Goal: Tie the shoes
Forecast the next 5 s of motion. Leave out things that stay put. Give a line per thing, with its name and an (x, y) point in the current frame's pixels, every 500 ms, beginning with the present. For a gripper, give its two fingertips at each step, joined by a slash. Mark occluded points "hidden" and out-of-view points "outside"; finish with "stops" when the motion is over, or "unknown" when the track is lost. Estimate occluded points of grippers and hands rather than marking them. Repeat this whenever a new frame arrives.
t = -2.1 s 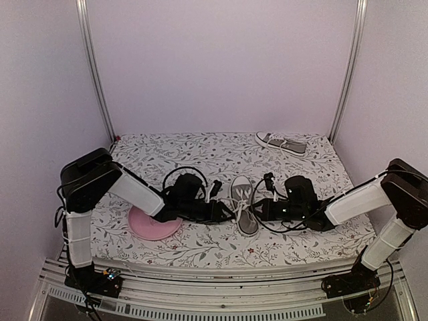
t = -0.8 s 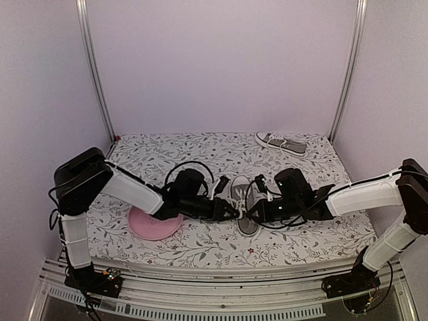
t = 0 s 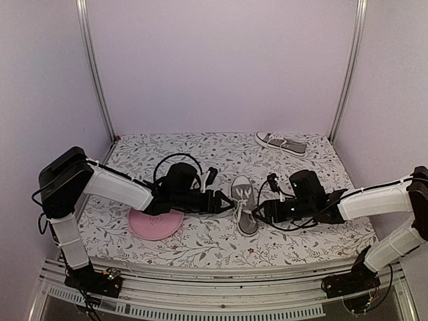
robot's left gripper: (221, 206)/(233, 205) (221, 206)/(233, 204) (220, 208)/(232, 206) (225, 204)/(233, 202) (231, 206)/(237, 205) (226, 211)/(234, 209) (232, 216)/(242, 214) (237, 221)/(239, 221) (241, 213)/(241, 213) (240, 212)/(240, 212) (241, 218)/(241, 218)
robot's right gripper: (252, 213)/(265, 211) (256, 214)/(262, 212) (257, 217)/(258, 216) (247, 203)/(248, 203) (250, 210)/(250, 210) (256, 212)/(257, 211) (257, 210)/(257, 210) (256, 212)/(256, 211) (251, 214)/(252, 214) (244, 211)/(245, 211) (247, 205)/(248, 205)

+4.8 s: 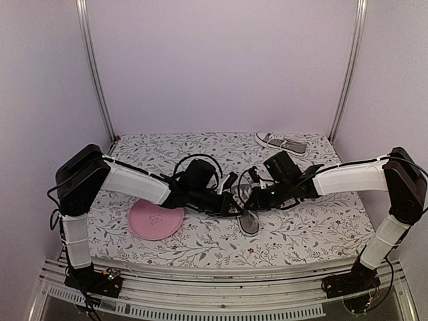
robot's left gripper: (242, 213)/(242, 213) (233, 223)/(240, 223) (221, 201)/(230, 200) (228, 203)/(235, 201) (234, 201)/(235, 201) (235, 200)/(235, 200) (236, 201)/(236, 201) (234, 202)/(234, 202) (236, 202)/(237, 202) (231, 204)/(236, 203) (229, 196)/(232, 195)

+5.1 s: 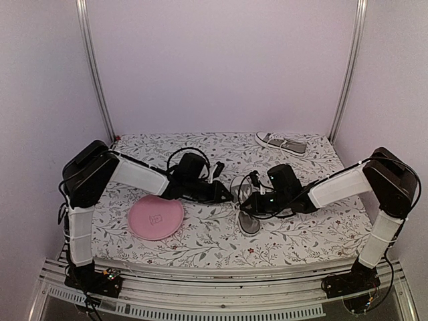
robot's left gripper: (229, 198)/(232, 198) (232, 202)/(235, 201) (236, 204)/(239, 204) (239, 205)/(242, 205) (240, 207)/(240, 207) (237, 208)/(237, 208) (234, 208)/(234, 208) (234, 207)/(234, 207) (227, 206)/(231, 205) (231, 201)/(233, 200) (231, 204)/(233, 203)

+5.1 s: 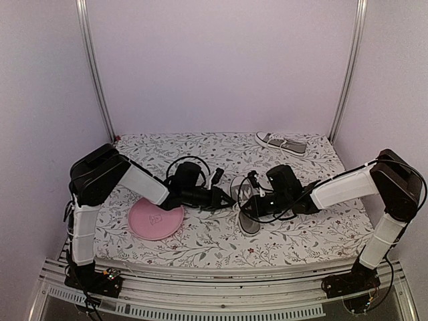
robot's right gripper: (242, 209)/(243, 209) (243, 209)/(243, 208) (242, 208)/(243, 208) (242, 208)/(243, 208) (242, 209)/(243, 208) (242, 208)/(243, 208) (242, 198)/(251, 197) (226, 221)/(236, 215) stops

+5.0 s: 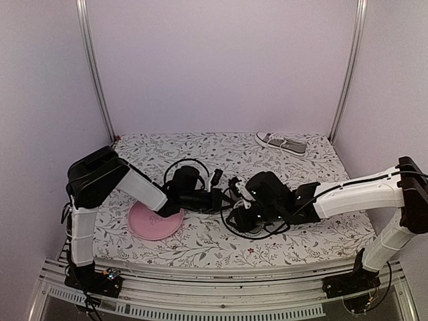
robot's left gripper: (235, 205)/(235, 204) (238, 205)/(238, 205) (241, 204)/(241, 204) (240, 205)/(241, 204) (240, 205)/(241, 204) (240, 204)/(241, 204) (238, 199)/(238, 199) (233, 198)/(233, 198) (231, 198)/(232, 198) (221, 191)/(230, 189) (242, 192)/(251, 200)
robot's right gripper: (226, 222)/(235, 218) (243, 239)/(251, 237) (254, 223)/(263, 222) (245, 221)/(259, 219) (241, 211)/(254, 208) (250, 208)/(251, 208) (254, 201)/(255, 200) (257, 199)/(258, 199) (258, 198)/(259, 198) (257, 191)/(268, 187) (259, 189)/(269, 188)

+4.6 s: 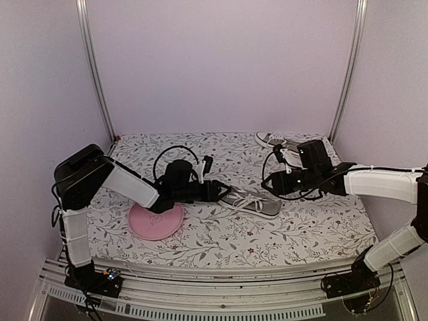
robot's left gripper: (221, 190)/(230, 190) (245, 194)/(254, 202) (245, 200)/(251, 207) (242, 197)/(251, 206) (226, 185)/(235, 187) (234, 197)/(242, 197) (236, 201)/(241, 200) (238, 201)/(241, 201) (239, 200)/(239, 200) (234, 200)/(234, 200) (239, 197)/(245, 196)
robot's right gripper: (261, 185)/(273, 182) (258, 191)/(267, 190) (258, 196)/(264, 195) (260, 196)/(260, 196) (270, 187)/(270, 187) (270, 184)/(278, 183) (256, 202)/(266, 195) (254, 203)/(260, 197) (258, 200)/(259, 199) stops

